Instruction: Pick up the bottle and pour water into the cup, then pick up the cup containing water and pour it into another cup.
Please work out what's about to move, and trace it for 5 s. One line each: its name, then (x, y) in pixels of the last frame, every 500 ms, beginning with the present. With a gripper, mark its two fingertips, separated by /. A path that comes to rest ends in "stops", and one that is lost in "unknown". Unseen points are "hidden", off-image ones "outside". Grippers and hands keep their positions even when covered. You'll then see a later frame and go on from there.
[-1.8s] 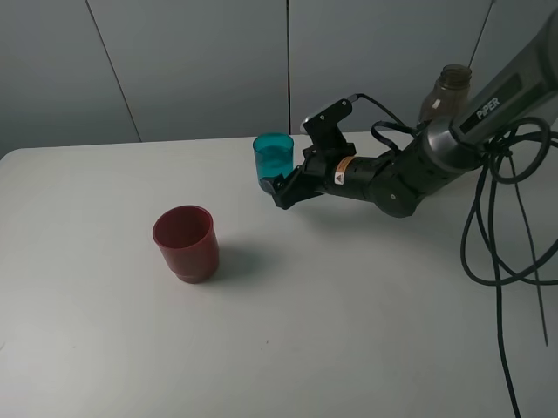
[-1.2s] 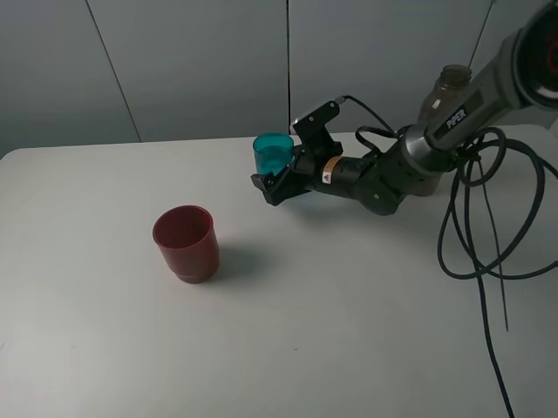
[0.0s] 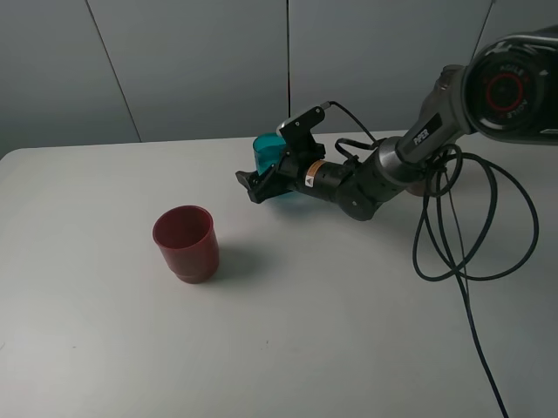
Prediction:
teal translucent cup: (274, 164) (268, 164) (267, 164) (248, 158) (229, 151) (212, 153) (203, 159) (198, 159) (192, 158) (185, 150) (185, 151)
black robot gripper: (236, 173)/(276, 155) (241, 169)/(272, 156) (242, 169)/(272, 156) (223, 167)/(253, 151) (205, 166)/(234, 146) (189, 172)/(216, 148) (182, 182)/(204, 151) (181, 183)/(197, 147) (179, 182)/(189, 140) (177, 174)/(179, 127) (179, 172)/(171, 125)

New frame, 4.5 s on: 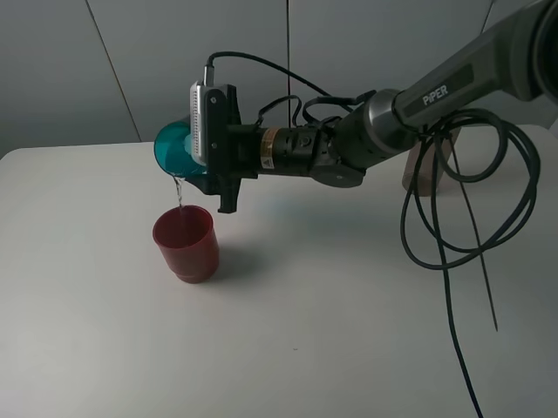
teal translucent cup: (185, 150) (185, 151) (184, 152) (180, 151) (176, 148) (173, 145) (170, 142) (182, 119) (245, 118) (302, 151) (337, 181)
black robot gripper: (177, 174)/(180, 127) (179, 172)/(171, 125) (180, 171)/(165, 125) (177, 165)/(156, 121) (174, 160)/(148, 117) (169, 157)/(147, 112) (164, 155)/(145, 108) (166, 143)/(174, 104) (219, 141)/(246, 113) (274, 167)/(306, 146) (308, 189)/(342, 173)

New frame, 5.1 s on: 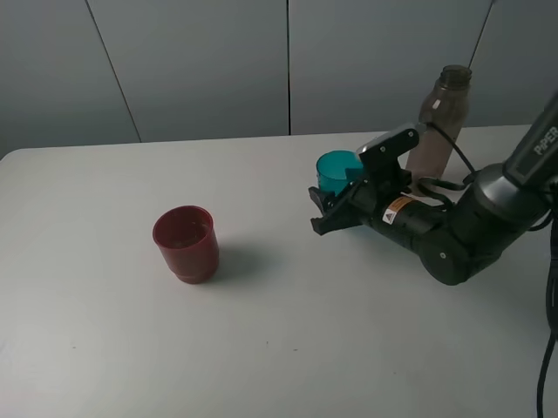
black robot gripper: (309, 189)/(344, 173) (309, 185)/(344, 171) (312, 192)/(348, 177) (316, 199)/(356, 184) (319, 206)/(364, 192) (342, 178)/(387, 166) (391, 106)/(429, 98) (460, 136)/(497, 129) outside outside outside

